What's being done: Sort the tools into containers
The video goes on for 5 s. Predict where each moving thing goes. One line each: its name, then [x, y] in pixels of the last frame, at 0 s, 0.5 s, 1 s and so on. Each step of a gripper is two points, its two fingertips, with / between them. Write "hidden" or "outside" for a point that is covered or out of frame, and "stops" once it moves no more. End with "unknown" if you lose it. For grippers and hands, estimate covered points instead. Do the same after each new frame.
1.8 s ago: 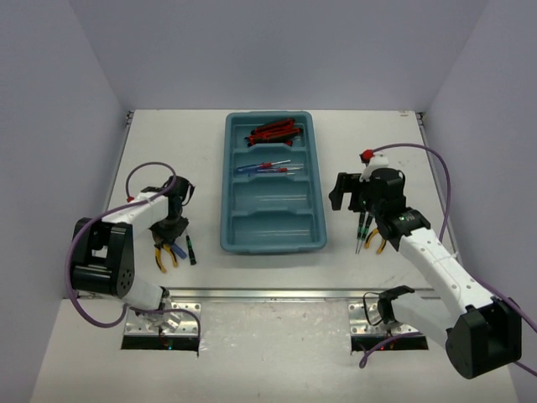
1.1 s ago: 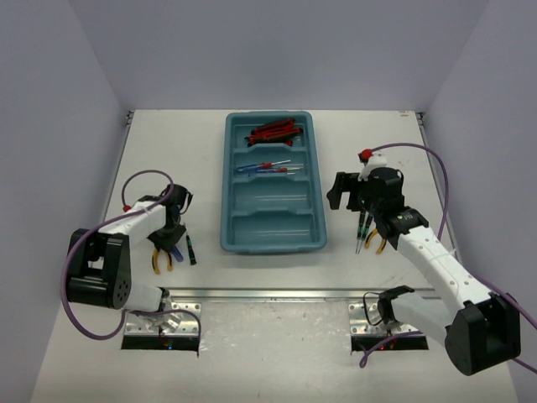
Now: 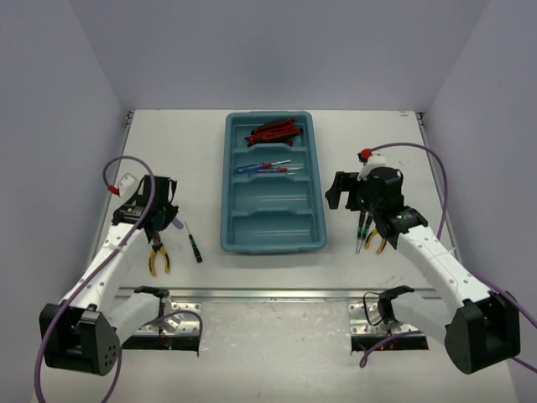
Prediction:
blue-handled screwdriver: [164, 211] [218, 146] [245, 159] [262, 167] stops
black and green screwdriver: [360, 231] [360, 231] [360, 231] [360, 231] [360, 231] [360, 231] [360, 231] [351, 229] [347, 188] hidden [258, 201]
robot's left gripper: [166, 217]/[168, 215] [219, 154]/[222, 154] [265, 145]/[267, 147] [265, 151]/[272, 163] [203, 141]/[231, 136] [165, 178]/[194, 168] [166, 202]/[195, 195] stops
robot's right gripper: [327, 193]/[354, 192] [330, 192]/[358, 191] [343, 189]/[372, 189] [341, 194]/[369, 194] [351, 196]/[381, 200] [360, 208]/[377, 212] [353, 217]/[363, 219] [352, 215]/[355, 216] [351, 172]/[353, 172] [267, 176]/[268, 174] [263, 183]/[269, 167]

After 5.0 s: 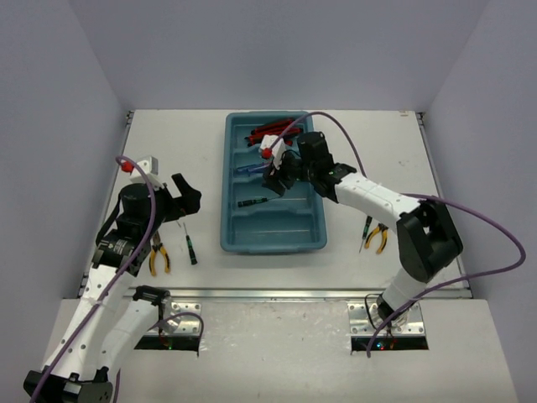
black and green screwdriver: [366, 231] [366, 231] [366, 231] [361, 229] [357, 192] [300, 175] hidden [275, 201] stops
black and green screwdriver: [169, 209] [169, 209] [169, 209] [169, 209] [169, 209] [169, 209] [169, 209] [169, 209] [170, 209] [170, 209] [185, 198]
robot's left gripper: [169, 199]/[198, 194] [167, 201]/[196, 195] [166, 201]/[195, 194] [166, 201]/[196, 194] [168, 201]/[197, 195] [168, 200]/[197, 194] [168, 200]/[197, 195] [162, 210]/[190, 197] [149, 207]/[169, 187] [155, 202]/[168, 191] [159, 200]/[161, 198]
robot's right gripper: [263, 183]/[269, 167] [359, 177]/[384, 184] [365, 209]/[376, 213] [366, 213]/[367, 213] [364, 174]/[365, 174] [274, 166]/[274, 165] [263, 198]/[262, 181] [274, 179]/[289, 154] [299, 206]/[323, 197] [307, 203]/[332, 194] [307, 204]/[333, 195]

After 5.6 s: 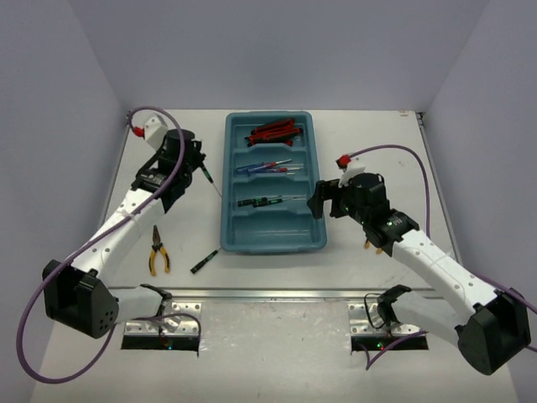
black and green screwdriver: [209, 178] [242, 174] [272, 165] [275, 170] [284, 197] stops
black and green screwdriver: [207, 259] [213, 263] [219, 268] [225, 270] [228, 271] [228, 271] [228, 271] [228, 271] [228, 271] [230, 273] [233, 276]
robot's left gripper: [189, 152]/[192, 150] [236, 152]/[238, 150] [274, 132]/[277, 132] [282, 157]/[284, 159] [284, 179]/[290, 194] [233, 137]/[266, 147] [199, 232]/[229, 237] [210, 272]/[240, 274] [214, 273]/[236, 274] [220, 279]/[233, 280] [228, 280]/[231, 281]
robot's right gripper: [309, 202]/[335, 196] [320, 199]/[348, 195] [326, 199]/[355, 195] [327, 199]/[356, 194] stops

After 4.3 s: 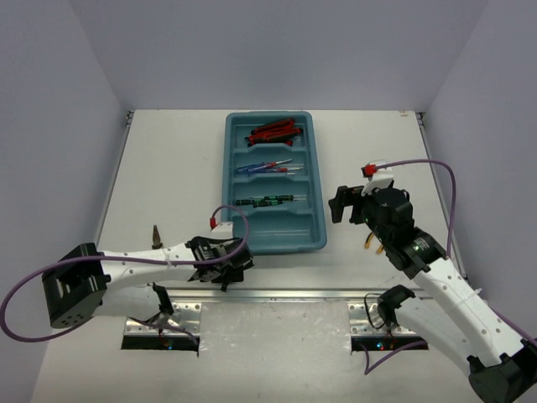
black and green screwdriver: [228, 271] [231, 274] [235, 278] [246, 275] [259, 268] hidden hidden hidden [274, 199] stops
robot's left gripper: [216, 275]/[236, 276] [224, 279]/[231, 280] [230, 286]/[232, 286] [234, 290]/[236, 291] [252, 287]/[254, 288] [265, 210]/[267, 212] [261, 177]/[262, 179] [263, 170]/[269, 199] [197, 155]/[232, 162] [182, 203]/[215, 208] [190, 207]/[221, 212]
robot's right gripper: [331, 201]/[360, 196] [330, 201]/[360, 196] [330, 201]/[360, 196] [330, 201]/[360, 196] [330, 202]/[360, 197] [331, 201]/[361, 197] [344, 195]/[375, 194] [345, 194]/[377, 194] [367, 202]/[396, 211] [362, 237]/[376, 241] [361, 235]/[363, 235]

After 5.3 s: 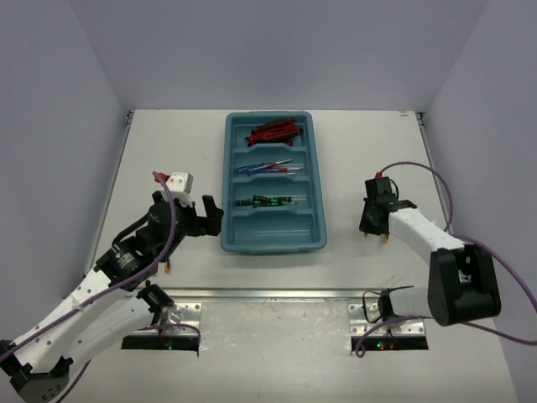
yellow-handled pliers: [378, 220] [326, 181] [299, 201] [276, 219] [280, 225] [286, 236] stops
yellow-handled pliers: [159, 250] [159, 250] [159, 250] [159, 250] [159, 250] [159, 250] [159, 250] [159, 250] [160, 248] [164, 238] [167, 220]
robot's left gripper: [190, 206]/[221, 211] [186, 205]/[218, 210] [183, 204]/[215, 208] [177, 205]/[210, 206] [155, 208]/[189, 202] [154, 210]/[187, 202] [145, 222]/[173, 205] [156, 248]/[180, 229] [165, 256]/[182, 242] [176, 240]/[176, 239] [180, 233]/[181, 232]
robot's right gripper: [366, 230]/[366, 230] [323, 205]/[323, 205] [287, 224]/[287, 224] [294, 232]/[294, 232] [295, 229]/[295, 227] [293, 227]/[293, 216] [299, 213]/[320, 189] [330, 205]/[355, 201] stops

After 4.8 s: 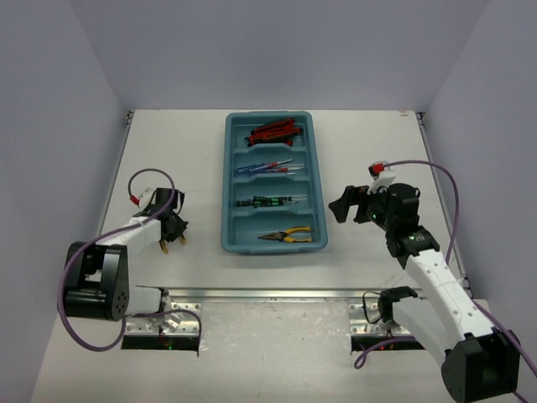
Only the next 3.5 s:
yellow-handled pliers: [165, 228] [175, 204] [248, 192] [284, 218] [271, 234] [267, 238] stops
robot's left gripper: [179, 234]/[180, 233] [182, 213]/[182, 212] [251, 205]/[252, 206] [277, 229]/[278, 230] [264, 238]/[269, 245] [231, 180]/[259, 197] [145, 191]/[177, 179] [138, 206]/[170, 194]
robot's right gripper: [331, 204]/[355, 200] [331, 203]/[356, 199] [339, 199]/[364, 195] [346, 197]/[374, 194] [349, 196]/[377, 194] [348, 197]/[376, 195] [363, 195]/[395, 195] [366, 208]/[397, 208]

